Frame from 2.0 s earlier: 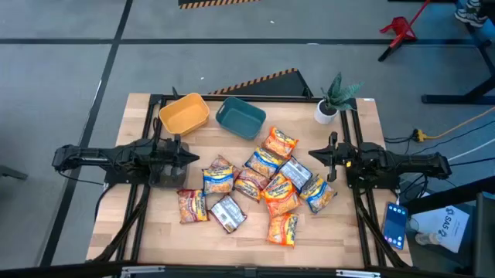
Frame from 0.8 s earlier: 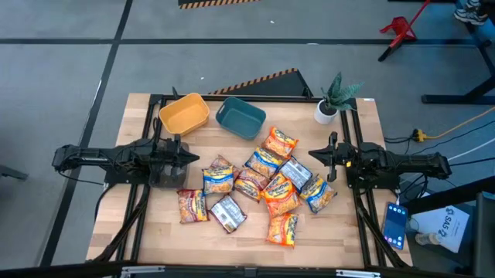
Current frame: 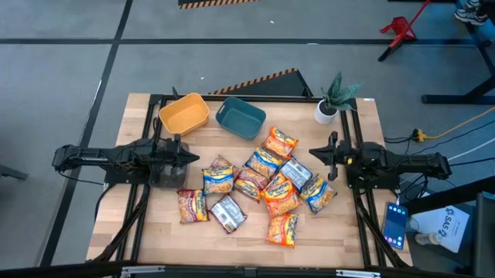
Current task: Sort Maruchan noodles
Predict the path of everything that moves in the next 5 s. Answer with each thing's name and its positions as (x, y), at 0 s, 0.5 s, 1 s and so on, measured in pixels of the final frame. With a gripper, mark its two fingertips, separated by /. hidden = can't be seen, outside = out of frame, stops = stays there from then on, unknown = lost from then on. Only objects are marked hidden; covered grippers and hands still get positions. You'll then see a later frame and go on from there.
blue noodle packet: (218, 180) (218, 180) (218, 180) (218, 180) (218, 180) (218, 181) (219, 181) (219, 182) (218, 185) (220, 187) (223, 190)
robot's left gripper: (200, 158)/(200, 158) (170, 131)/(170, 131) (176, 113)/(176, 113) (227, 152)/(226, 157) (217, 158)/(218, 164) (208, 167)/(208, 173) (207, 171)/(206, 179) (208, 173)/(208, 180) (211, 173)/(210, 180) (212, 176)/(211, 182) (216, 180)/(215, 186)
robot's right gripper: (309, 152)/(309, 152) (341, 125)/(341, 125) (331, 121)/(331, 121) (299, 152)/(299, 145) (269, 172)/(270, 165) (262, 179)/(263, 172) (261, 178)/(263, 171) (248, 186)/(250, 178) (237, 190)/(239, 182) (236, 191)/(239, 183) (231, 188)/(234, 180)

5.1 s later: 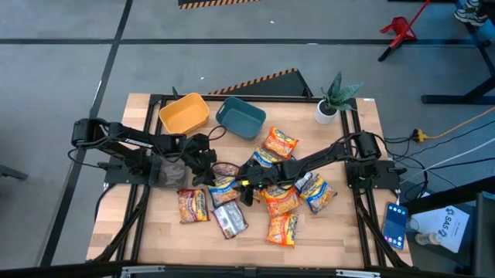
blue noodle packet: (224, 191) (221, 196) (218, 198) (220, 200) (223, 202) (225, 205) (225, 205) (226, 205) (222, 204) (216, 202) (216, 203)
dark red packet with white label: (229, 219) (229, 225) (230, 229) (232, 231) (233, 233) stops
robot's left gripper: (217, 180)/(216, 186) (218, 185)/(217, 191) (217, 187)/(216, 193) (216, 190)/(215, 195) (216, 197)/(215, 201) (218, 194)/(218, 199) (217, 195)/(215, 200) (217, 194)/(216, 202) (217, 193)/(216, 201) (215, 194)/(216, 201) (214, 197)/(216, 200)
robot's right gripper: (234, 189)/(236, 181) (231, 199)/(233, 191) (223, 189)/(225, 181) (231, 192)/(234, 184) (232, 195)/(235, 188) (243, 204)/(246, 196) (245, 210)/(247, 204) (247, 211)/(249, 205) (240, 208)/(242, 203) (230, 200)/(232, 195) (231, 202)/(233, 196)

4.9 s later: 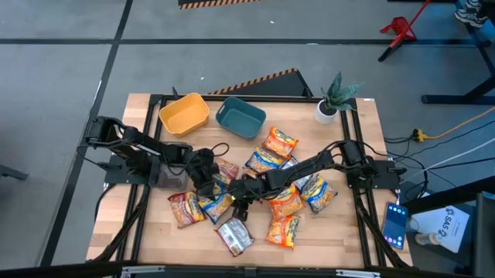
blue noodle packet: (216, 203) (217, 202) (211, 194) (216, 189) (220, 183) (205, 170) (188, 157) (172, 147) (166, 152) (170, 152) (171, 151)
robot's left gripper: (214, 197)/(216, 201) (217, 194)/(220, 195) (221, 189)/(225, 188) (225, 183)/(228, 182) (232, 178)/(233, 177) (240, 152)/(239, 152) (217, 142)/(219, 146) (182, 143)/(185, 149) (178, 151)/(179, 157) (184, 152)/(184, 158) (185, 149)/(185, 156)
robot's right gripper: (230, 202)/(232, 196) (231, 202)/(233, 196) (227, 191)/(228, 185) (243, 187)/(244, 181) (261, 175)/(262, 168) (272, 153)/(274, 146) (283, 159)/(286, 152) stops

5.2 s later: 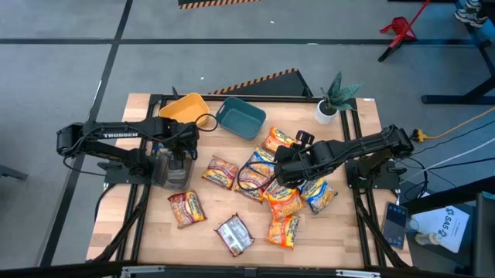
robot's left gripper: (185, 148)/(185, 156) (186, 136)/(186, 146) (203, 132)/(205, 141) (242, 146)/(246, 152) (249, 152)/(254, 156) (248, 153)/(254, 157) (255, 157)/(260, 160) (254, 159)/(260, 162) (259, 162)/(264, 164) (261, 165)/(265, 165) (263, 166)/(266, 165)
robot's right gripper: (285, 159)/(288, 152) (284, 160)/(287, 153) (288, 160)/(291, 153) (286, 169)/(290, 165) (283, 163)/(288, 160) (281, 166)/(285, 163) (282, 170)/(285, 166) (280, 170)/(284, 166) (276, 173)/(279, 169) stops

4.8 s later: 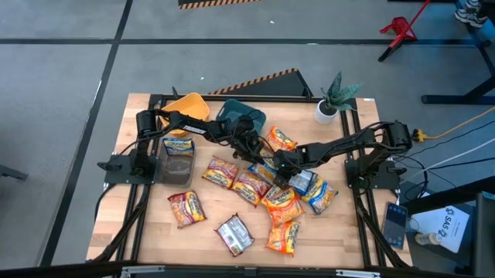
blue noodle packet: (266, 168) (271, 164) (268, 158) (241, 158) (209, 158) (208, 159) (208, 159) (207, 160) (205, 160) (203, 159) (201, 162)
robot's left gripper: (261, 165)/(264, 165) (264, 163)/(267, 162) (260, 156)/(262, 157) (231, 155)/(231, 159) (205, 139)/(206, 142) (203, 146)/(204, 149) (203, 144)/(204, 149) stops
robot's right gripper: (277, 174)/(280, 170) (285, 166)/(288, 162) (286, 160)/(289, 155) (288, 159)/(291, 155) (287, 158)/(290, 154) (264, 161)/(264, 155) (233, 169)/(228, 155) (225, 157)/(218, 149) (220, 162)/(212, 154) (214, 159)/(208, 152) (213, 163)/(213, 163)

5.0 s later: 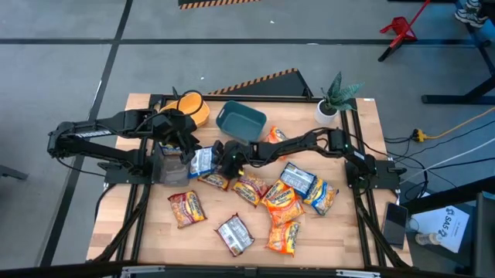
blue noodle packet: (201, 162) (209, 161) (216, 158) (218, 158) (217, 158) (217, 158) (217, 158) (217, 158) (218, 157) (222, 159) (224, 159)
robot's left gripper: (200, 143)/(202, 148) (201, 145)/(203, 150) (205, 144)/(205, 154) (210, 148)/(208, 161) (210, 147)/(208, 160) (208, 151)/(205, 164) (211, 154)/(208, 167) (211, 154)/(209, 166) (210, 146)/(209, 159) (208, 146)/(207, 160) (215, 149)/(213, 164)
robot's right gripper: (213, 163)/(213, 163) (218, 158)/(218, 158) (229, 163)/(229, 163) (238, 159)/(235, 152) (234, 161)/(229, 153) (231, 162)/(226, 154) (225, 160)/(221, 152) (225, 160)/(225, 159) (229, 156)/(229, 156) (237, 160)/(237, 160) (239, 160)/(239, 160)

